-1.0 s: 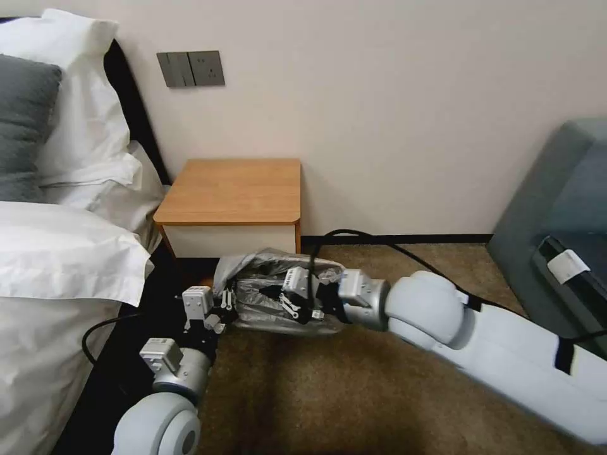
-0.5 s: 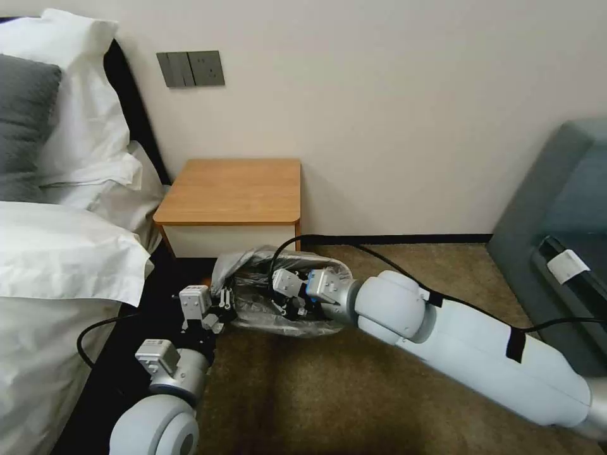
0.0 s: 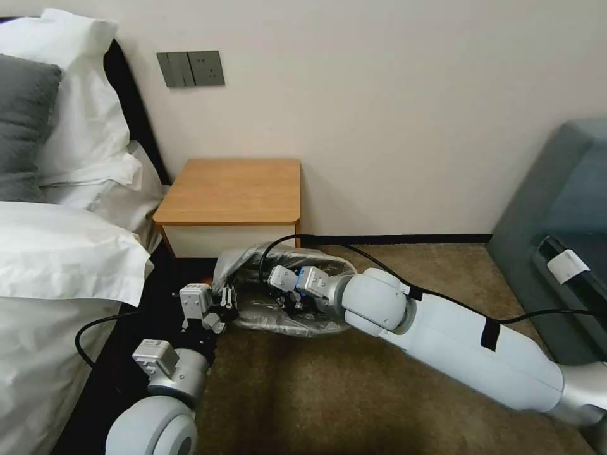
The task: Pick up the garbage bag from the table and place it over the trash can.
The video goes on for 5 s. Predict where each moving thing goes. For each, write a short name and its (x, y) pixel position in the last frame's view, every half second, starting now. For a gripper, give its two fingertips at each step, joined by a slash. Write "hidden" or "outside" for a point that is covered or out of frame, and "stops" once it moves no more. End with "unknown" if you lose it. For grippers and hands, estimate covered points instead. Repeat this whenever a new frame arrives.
gray translucent garbage bag: (283, 292) (285, 293) (286, 293) (284, 293) (279, 294) (275, 307) (281, 329) (291, 344) (301, 353) stops
small rectangular trash can: (286, 295) (288, 296) (289, 296) (288, 296) (283, 298) (278, 310) (282, 331) (292, 347) (302, 357) stops
robot's left gripper: (232, 265)/(236, 265) (235, 265)/(238, 265) (235, 265)/(239, 265) (234, 268)/(238, 268) (231, 273)/(233, 273) (224, 293)/(227, 292) (236, 316)/(238, 315) (243, 329)/(245, 328) (255, 339)/(257, 338) (254, 346)/(256, 345) (245, 346)/(261, 342)
robot's right gripper: (265, 287)/(265, 287) (270, 286)/(270, 286) (267, 290)/(267, 290) (267, 284)/(266, 284) (270, 283)/(270, 283) (328, 251)/(328, 251) (416, 271)/(390, 278) (438, 282)/(388, 290) stops

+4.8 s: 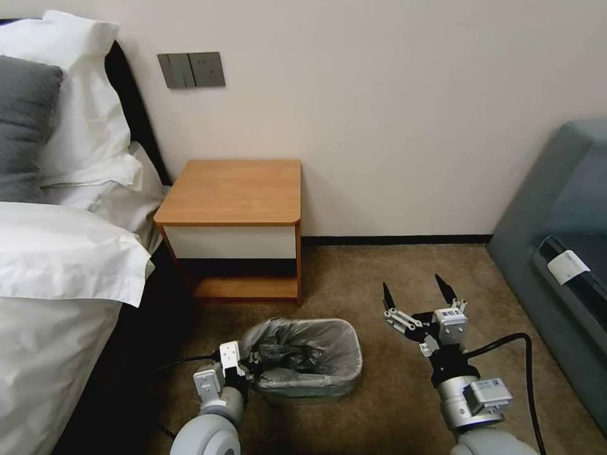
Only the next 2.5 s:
robot's left gripper: (252, 347)/(259, 345) (235, 345)/(265, 339) (227, 343)/(267, 336) (198, 312)/(242, 306) (182, 295)/(233, 296) (173, 310)/(226, 308)
robot's right gripper: (437, 279)/(386, 286) (438, 280)/(386, 287) (442, 279)/(389, 286) (447, 292)/(394, 297) (464, 309)/(408, 309) (470, 319)/(412, 319)

